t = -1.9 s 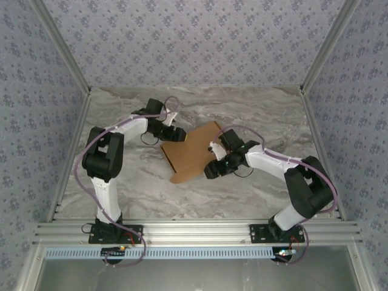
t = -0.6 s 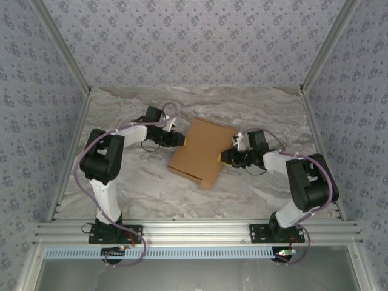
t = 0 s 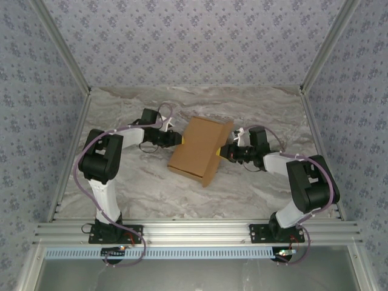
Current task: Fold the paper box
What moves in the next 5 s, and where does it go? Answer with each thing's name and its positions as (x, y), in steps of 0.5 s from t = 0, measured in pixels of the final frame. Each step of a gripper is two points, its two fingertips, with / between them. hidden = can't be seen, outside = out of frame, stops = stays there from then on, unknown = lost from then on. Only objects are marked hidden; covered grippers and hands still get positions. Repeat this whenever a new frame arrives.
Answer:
brown cardboard box: (201, 150) (201, 149) (202, 147) (204, 145) (205, 143) (205, 139) (204, 135) (204, 133) (206, 132) (208, 132) (209, 130)
robot's left gripper: (181, 144)/(184, 143) (182, 144)/(185, 144) (184, 146)/(187, 145) (187, 147)/(189, 146) (191, 150)/(193, 149) (188, 148)/(192, 146) (169, 141)/(178, 139) (176, 139)/(190, 149) (184, 146)/(198, 162) (188, 140)/(202, 157) (190, 142)/(200, 154)
robot's right gripper: (216, 153)/(217, 153) (216, 150)/(216, 151) (216, 148)/(216, 148) (213, 143)/(214, 144) (209, 139)/(209, 140) (207, 135)/(208, 135) (207, 131)/(207, 131) (205, 128)/(206, 129) stops

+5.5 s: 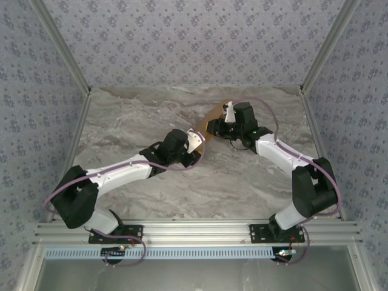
brown cardboard box: (209, 129) (206, 130) (204, 131) (205, 136) (206, 140) (207, 140) stops
robot's left gripper: (191, 142)/(200, 152) (186, 140)/(194, 148) (180, 139)/(185, 146) (179, 141)/(182, 149) (179, 142)/(180, 150) (179, 142)/(180, 150) (179, 141)/(181, 148) stops
robot's right gripper: (207, 127)/(210, 128) (213, 129)/(221, 130) (234, 117)/(246, 116) (235, 115)/(246, 111) (235, 119)/(245, 113) (237, 118)/(239, 116) (239, 119)/(240, 119) stops

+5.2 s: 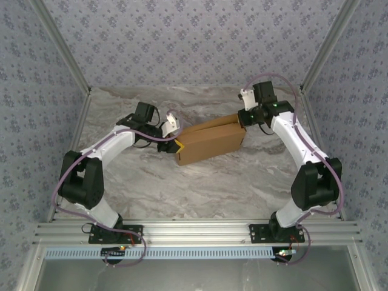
robot's left gripper: (181, 139)/(183, 146) (181, 139)/(183, 146) (181, 139)/(183, 146) (181, 139)/(183, 146) (178, 136)/(181, 146) (175, 132)/(180, 143) (170, 130)/(173, 133) (170, 130)/(172, 131) (171, 129)/(171, 129) (173, 127)/(173, 127) (175, 127)/(175, 127)

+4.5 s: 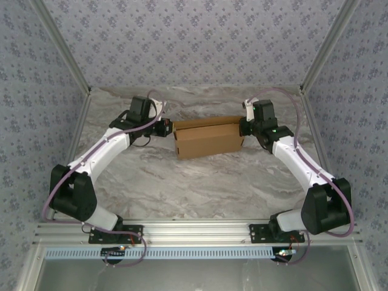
robot's left gripper: (173, 127)/(173, 127) (175, 127)/(175, 127) (175, 128)/(175, 128) (176, 129)/(176, 129) (177, 134)/(177, 134) (178, 133)/(178, 133) (178, 138)/(179, 137) (178, 139)/(185, 139) (166, 136)/(181, 137) (168, 122)/(183, 123) (171, 128)/(185, 129)

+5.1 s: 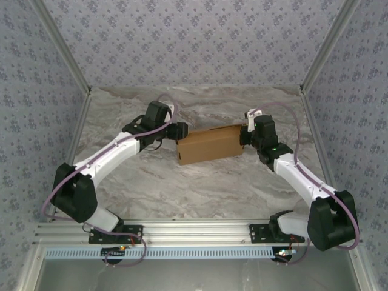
brown cardboard box: (210, 144) (212, 147) (213, 149) (215, 149) (215, 149) (216, 149) (216, 150) (215, 151) stops
robot's left gripper: (172, 129)/(185, 130) (174, 131)/(187, 131) (176, 131)/(189, 132) (176, 131)/(189, 132) (177, 132)/(189, 132) (177, 135)/(190, 135) (171, 137)/(186, 136) (176, 142)/(184, 140) (169, 142)/(179, 141) (176, 143)/(180, 143) (180, 145)/(182, 144)
robot's right gripper: (244, 128)/(244, 128) (244, 132)/(250, 131) (239, 140)/(250, 138) (241, 128)/(255, 126) (245, 132)/(256, 133) (246, 137)/(254, 139) stops

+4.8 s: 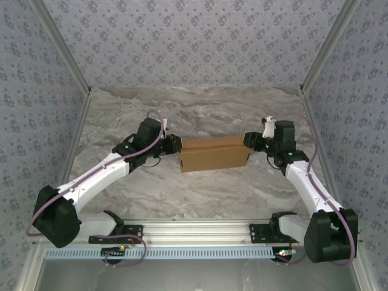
brown cardboard box: (215, 153) (216, 154) (216, 154) (216, 154) (216, 154) (217, 155) (217, 155) (218, 156) (217, 156) (217, 155) (212, 141)
robot's left gripper: (179, 144)/(181, 143) (179, 147)/(184, 145) (181, 149)/(182, 148) (169, 140)/(180, 139) (175, 151)/(183, 150) (179, 151)/(183, 150) (180, 148)/(184, 147) (179, 147)/(184, 145) (179, 147)/(184, 145) (181, 147)/(186, 145) (177, 139)/(182, 136)
robot's right gripper: (245, 137)/(252, 138) (245, 138)/(253, 139) (245, 138)/(253, 139) (245, 138)/(253, 139) (245, 139)/(254, 140) (246, 141)/(252, 143) (247, 142)/(252, 143) (246, 146)/(254, 150) (247, 150)/(256, 155) (247, 150)/(253, 153) (243, 138)/(247, 140)

